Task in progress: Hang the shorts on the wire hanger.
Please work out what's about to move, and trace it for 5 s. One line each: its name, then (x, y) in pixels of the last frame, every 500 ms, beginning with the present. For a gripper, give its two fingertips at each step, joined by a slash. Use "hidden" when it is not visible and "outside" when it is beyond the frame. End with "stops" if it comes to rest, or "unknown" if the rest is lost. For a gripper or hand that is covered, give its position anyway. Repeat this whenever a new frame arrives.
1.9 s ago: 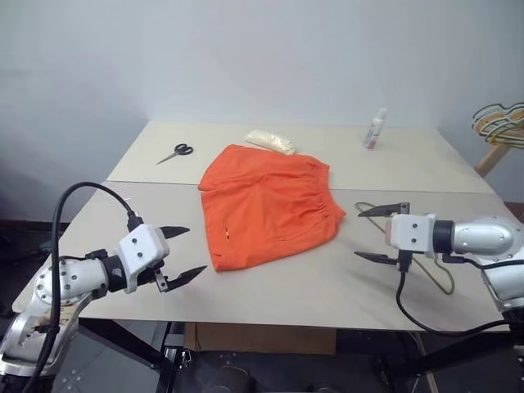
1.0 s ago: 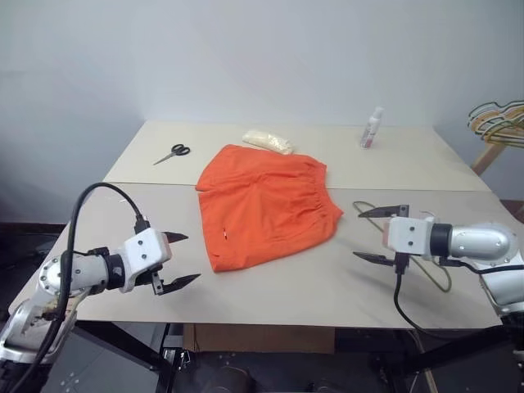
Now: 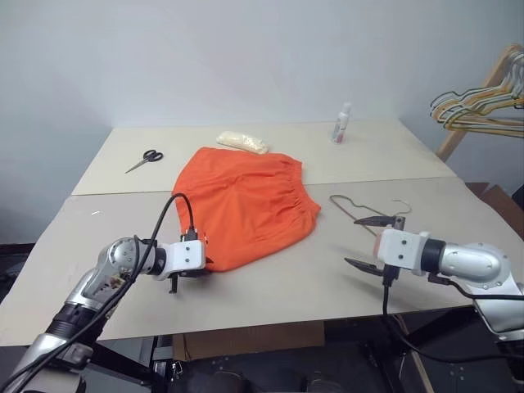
orange shorts: (242, 206) (235, 205) (233, 209) (231, 212) (232, 220) (236, 239) (239, 255) stops
green wire hanger: (379, 228) (373, 225) (373, 225) (373, 225) (372, 225) (371, 226) (370, 226) (369, 226) (368, 226) (368, 227) (338, 191)
left gripper: (214, 262)/(212, 269) (199, 260)/(199, 264) (192, 262)/(194, 267) (185, 265)/(188, 270) (180, 273)/(182, 285) (177, 290)/(175, 321) (180, 287)/(178, 341) (193, 264)/(194, 315) (206, 241)/(210, 289) (218, 223)/(224, 270) (235, 190)/(244, 216)
right gripper: (353, 223)/(344, 259) (333, 212)/(329, 243) (320, 220)/(318, 241) (307, 228)/(306, 238) (312, 234)/(311, 244) (333, 238)/(334, 263) (363, 222)/(354, 255) (368, 229)/(358, 255) (373, 237)/(362, 254) (375, 245)/(369, 251) (347, 222)/(343, 227)

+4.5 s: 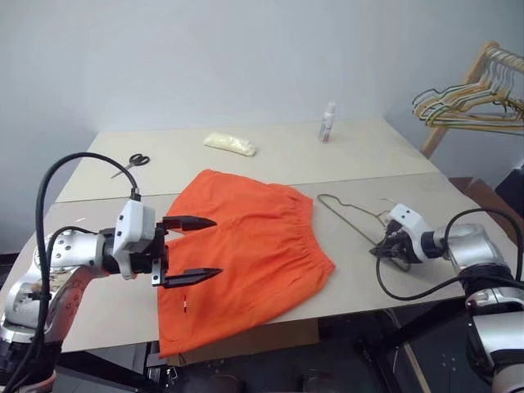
green wire hanger: (368, 227) (338, 191) (308, 155) (285, 135) (288, 138) (271, 115) (263, 113) (269, 114) (278, 113) (306, 90) (361, 178)
left gripper: (218, 223)/(224, 270) (235, 190)/(244, 216) (253, 156)/(265, 162) (266, 130)/(273, 128) (269, 132)/(273, 131) (234, 109)/(239, 109) (212, 107)/(217, 110) (220, 109)/(225, 112) (227, 121)/(233, 126) (245, 159)/(258, 177) (247, 211)/(253, 248)
right gripper: (375, 245)/(369, 251) (347, 222)/(343, 227) (320, 199)/(316, 203) (300, 186)/(298, 189) (304, 186)/(296, 196) (327, 204)/(313, 227) (318, 207)/(313, 232) (299, 201)/(293, 222) (296, 208)/(293, 215) (304, 198)/(303, 203) (364, 258)/(364, 262)

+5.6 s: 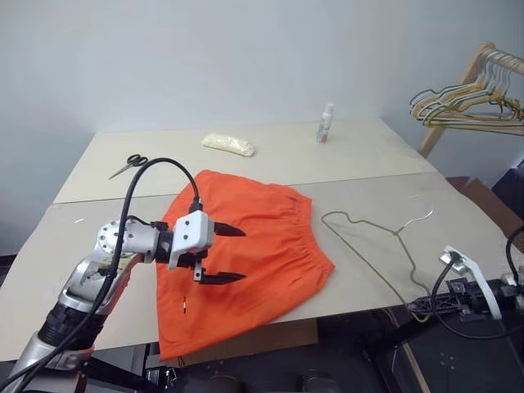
orange shorts: (237, 256) (239, 255) (241, 255) (244, 254) (251, 248) (257, 243) (260, 236) (254, 238) (248, 241) (244, 244) (243, 246)
green wire hanger: (382, 252) (371, 248) (360, 242) (349, 229) (344, 217) (340, 205) (330, 190) (309, 185) (288, 180) (271, 181) (268, 183)
left gripper: (246, 235)/(246, 276) (244, 235)/(244, 277) (244, 236)/(245, 277) (246, 240)/(248, 280) (247, 241)/(249, 281) (248, 242)/(250, 282) (248, 235)/(250, 275) (248, 199)/(247, 238) (249, 162)/(243, 201) (246, 151)/(239, 184) (235, 169)/(240, 182)
right gripper: (407, 305)/(407, 309) (393, 300)/(394, 304) (383, 297)/(383, 300) (369, 279)/(369, 282) (361, 267)/(362, 270) (354, 254)/(355, 257) (347, 237)/(348, 240) (341, 227)/(341, 230) (334, 217)/(334, 220) (327, 212)/(326, 215) (325, 213)/(323, 216)

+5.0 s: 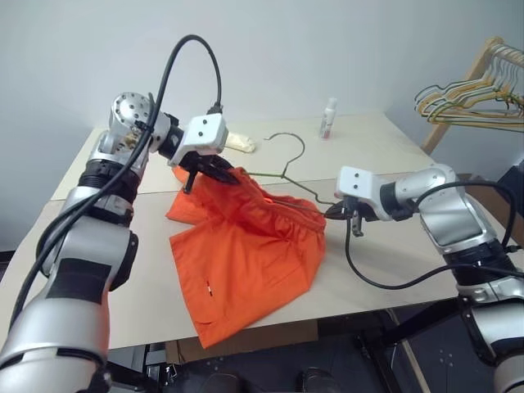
orange shorts: (243, 246) (241, 246) (238, 247) (238, 247) (236, 246) (240, 248) (252, 254) (266, 247) (273, 237) stops
green wire hanger: (268, 183) (262, 182) (255, 182) (253, 181) (250, 178) (246, 179) (244, 187) (251, 186) (261, 177) (261, 179) (261, 182)
left gripper: (235, 169)/(240, 182) (229, 169)/(234, 182) (223, 170)/(228, 182) (220, 170)/(226, 182) (215, 168)/(221, 181) (205, 169)/(213, 182) (201, 175)/(208, 188) (210, 170)/(215, 183) (221, 160)/(227, 173) (224, 164)/(229, 176) (223, 167)/(229, 179)
right gripper: (325, 213)/(323, 216) (342, 206)/(335, 221) (359, 198)/(347, 227) (316, 222)/(300, 242) (309, 227)/(297, 236) (314, 228)/(312, 231) (328, 226)/(326, 230) (341, 210)/(340, 214) (337, 186)/(331, 193) (318, 179)/(309, 215) (317, 183)/(305, 212)

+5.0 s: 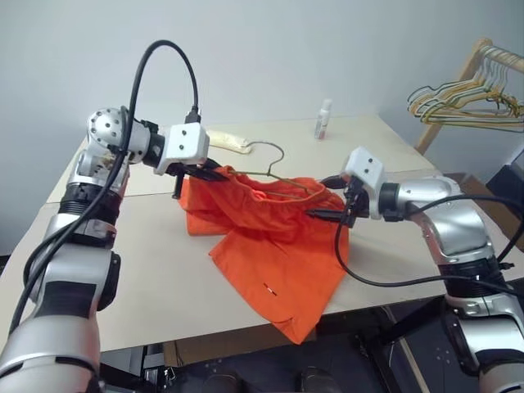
orange shorts: (272, 239) (270, 240) (271, 236) (300, 219) (355, 213) (438, 205) (477, 214) (494, 225) stops
green wire hanger: (261, 182) (260, 181) (267, 172) (332, 140) (409, 141) (519, 156) hidden hidden hidden hidden hidden
left gripper: (223, 167)/(229, 179) (222, 167)/(228, 179) (228, 149)/(230, 177) (219, 117)/(237, 155) (232, 121)/(252, 158) (240, 123)/(261, 158) (251, 122)/(275, 155) (266, 146)/(281, 186) (267, 145)/(282, 187) (268, 144)/(282, 185) (268, 141)/(282, 183)
right gripper: (317, 183)/(305, 212) (315, 193)/(305, 203) (319, 193)/(311, 201) (366, 177)/(359, 182) (425, 184)/(420, 188) (504, 174)/(499, 179) outside outside outside outside outside

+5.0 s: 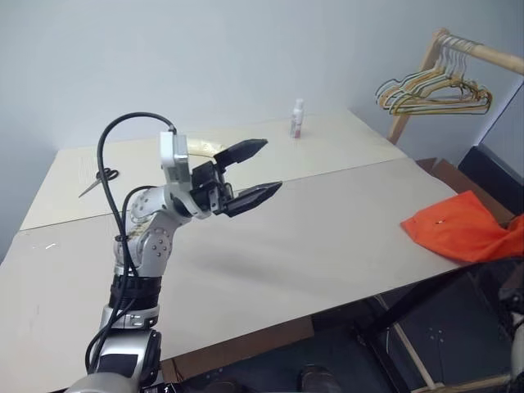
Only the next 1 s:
left gripper: (268, 141)/(282, 183) (264, 138)/(281, 179) (242, 156)/(261, 191)

